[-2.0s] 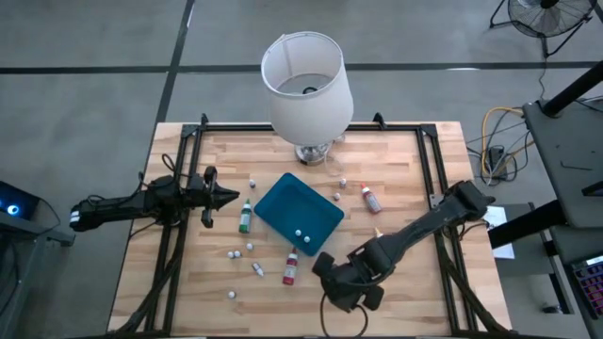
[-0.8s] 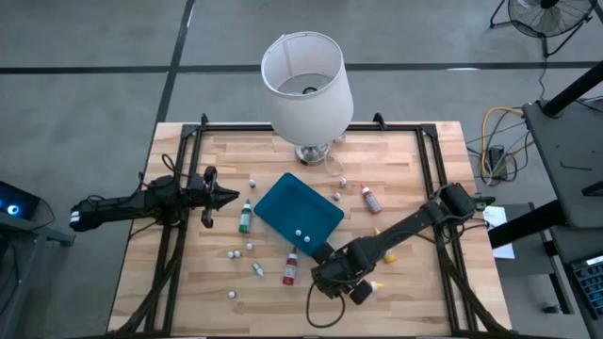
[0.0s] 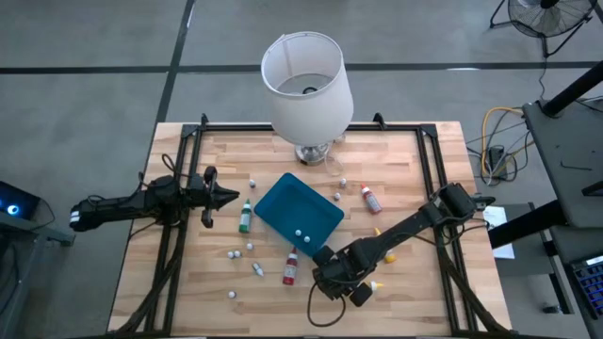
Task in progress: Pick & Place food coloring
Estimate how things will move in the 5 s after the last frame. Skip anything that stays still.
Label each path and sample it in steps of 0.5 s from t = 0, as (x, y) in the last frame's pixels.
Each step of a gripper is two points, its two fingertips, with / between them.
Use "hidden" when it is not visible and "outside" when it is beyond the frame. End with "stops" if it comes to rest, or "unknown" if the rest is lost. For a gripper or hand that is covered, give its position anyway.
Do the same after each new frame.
robot's right gripper: (337, 288)/(329, 281) (335, 288)/(330, 282) (333, 285)/(332, 284) (333, 286)/(332, 285) (334, 288)/(329, 283) (338, 283)/(331, 275) (345, 278)/(338, 270) (342, 279)/(335, 271) (342, 280)/(335, 271) (341, 279)/(337, 274) (340, 279)/(338, 277)

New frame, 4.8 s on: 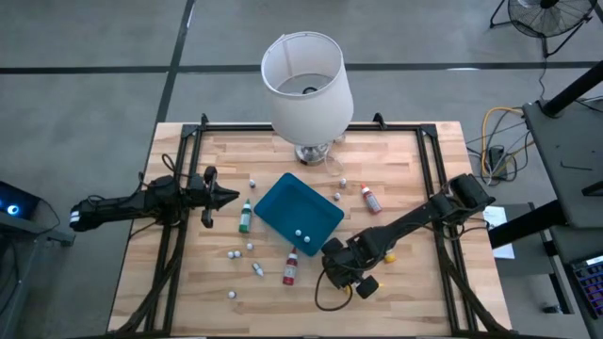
robot's right gripper: (340, 279)/(339, 278) (339, 276)/(337, 274) (327, 254)/(325, 252) (317, 229)/(316, 227) (312, 216)/(312, 214) (295, 212)/(294, 210) (291, 220)/(290, 218) stops

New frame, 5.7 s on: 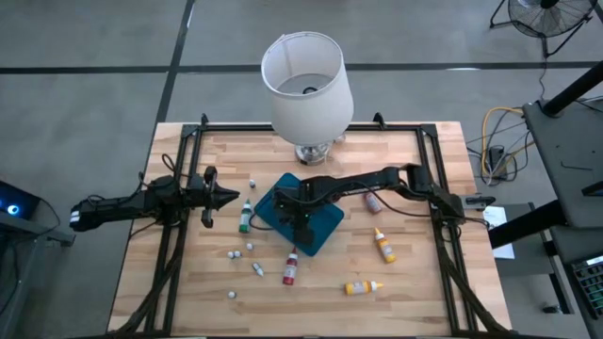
robot's right gripper: (290, 226)/(290, 225) (291, 228)/(290, 223) (290, 228)/(289, 222) (287, 225)/(285, 218) (296, 216)/(295, 209) (317, 208)/(317, 201) (331, 199)/(331, 191) (345, 189)/(343, 181) (345, 188)/(340, 181) (338, 190)/(332, 185) (340, 198)/(334, 192)

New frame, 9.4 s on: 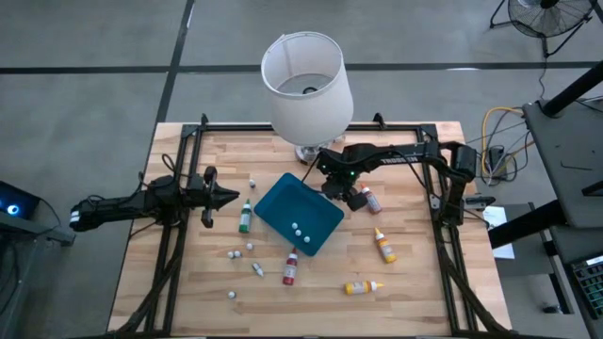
robot's right gripper: (337, 200)/(331, 193) (339, 200)/(334, 194) (340, 200)/(335, 194) (338, 198)/(336, 196) (339, 195)/(338, 193) (339, 192)/(337, 190) (329, 200)/(327, 198) (322, 213)/(320, 211) (320, 227)/(318, 225) (317, 235)/(315, 233) (314, 236)/(312, 234)

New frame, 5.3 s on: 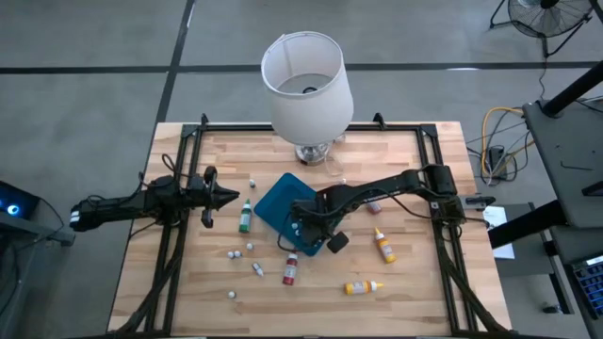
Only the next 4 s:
robot's right gripper: (313, 237)/(311, 235) (314, 237)/(312, 235) (315, 237)/(313, 235) (315, 238)/(312, 234) (315, 237)/(311, 233) (317, 238)/(311, 231) (318, 235)/(313, 229) (320, 221)/(316, 214) (330, 217)/(327, 210)

